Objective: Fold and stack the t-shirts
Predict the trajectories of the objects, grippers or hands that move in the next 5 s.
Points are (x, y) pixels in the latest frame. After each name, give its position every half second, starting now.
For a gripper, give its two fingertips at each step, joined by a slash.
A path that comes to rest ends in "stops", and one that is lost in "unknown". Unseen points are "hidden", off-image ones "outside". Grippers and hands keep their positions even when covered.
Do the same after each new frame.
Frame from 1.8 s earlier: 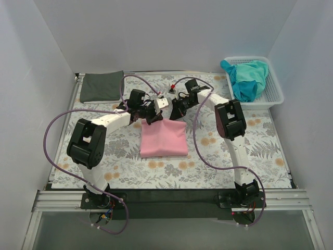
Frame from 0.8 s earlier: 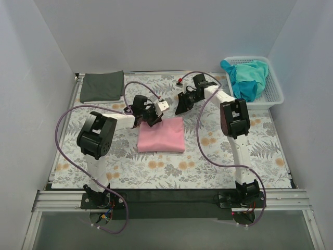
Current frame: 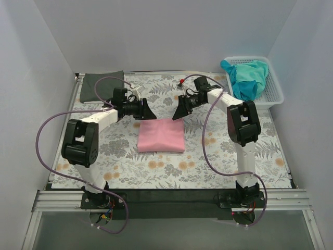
folded pink t-shirt: (161, 135) (162, 134) (162, 134) (163, 133) (162, 131) (162, 131) stops
robot's left gripper: (156, 118)/(158, 115) (146, 111)/(147, 108) (154, 121)/(155, 117) (154, 139)/(155, 136) (152, 133)/(153, 130) (149, 145)/(150, 141) (123, 118)/(127, 108) (99, 123)/(100, 106) (98, 128)/(100, 111) (100, 132)/(102, 115) (111, 137)/(110, 120)
robot's right gripper: (173, 119)/(174, 118) (174, 113)/(176, 112) (167, 126)/(168, 125) (167, 142)/(169, 142) (172, 137)/(173, 136) (174, 146)/(175, 146) (167, 113)/(171, 109) (133, 133)/(139, 124) (134, 130)/(140, 123) (136, 130)/(139, 126) (140, 126)/(140, 126)

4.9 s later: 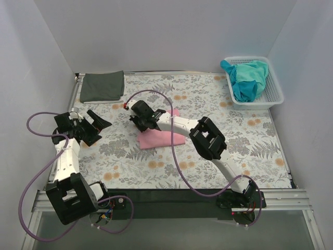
folded pink t-shirt: (161, 129) (162, 127) (162, 127) (160, 124) (151, 116) (140, 102) (135, 87) (129, 85) (123, 82) (118, 81) (112, 80)
robot's left gripper: (107, 135)/(107, 118) (130, 142)/(130, 125) (146, 133)/(147, 118) (148, 122)/(148, 121) (138, 111)/(138, 111) (131, 92)/(131, 92) (128, 78)/(128, 78) (117, 69)/(117, 68) (114, 68)/(114, 68) (109, 68)/(110, 68) (100, 69)/(100, 68)
robot's right gripper: (139, 126)/(139, 126) (143, 116)/(143, 116) (141, 118)/(141, 118) (144, 118)/(146, 117) (160, 102)/(172, 99) (170, 101)/(184, 97) (170, 103)/(184, 98) stops

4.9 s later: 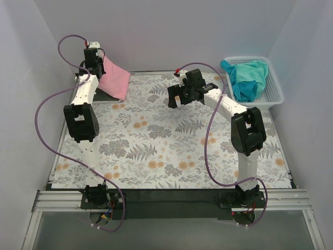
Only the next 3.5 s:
folded pink t-shirt: (112, 80) (109, 80) (106, 84) (105, 85) stops
robot's left gripper: (101, 69)/(101, 68) (96, 70)/(97, 70) (94, 81)/(94, 81) (91, 83)/(93, 82) (80, 87)/(86, 80) (87, 84)/(95, 73) (120, 104)/(132, 95) (119, 129)/(132, 119)
robot's right gripper: (169, 105)/(182, 100) (169, 106)/(182, 101) (169, 107)/(182, 102) (170, 108)/(182, 103) (171, 111)/(184, 105) (176, 112)/(188, 104) (201, 114)/(215, 108) (211, 135)/(225, 128)

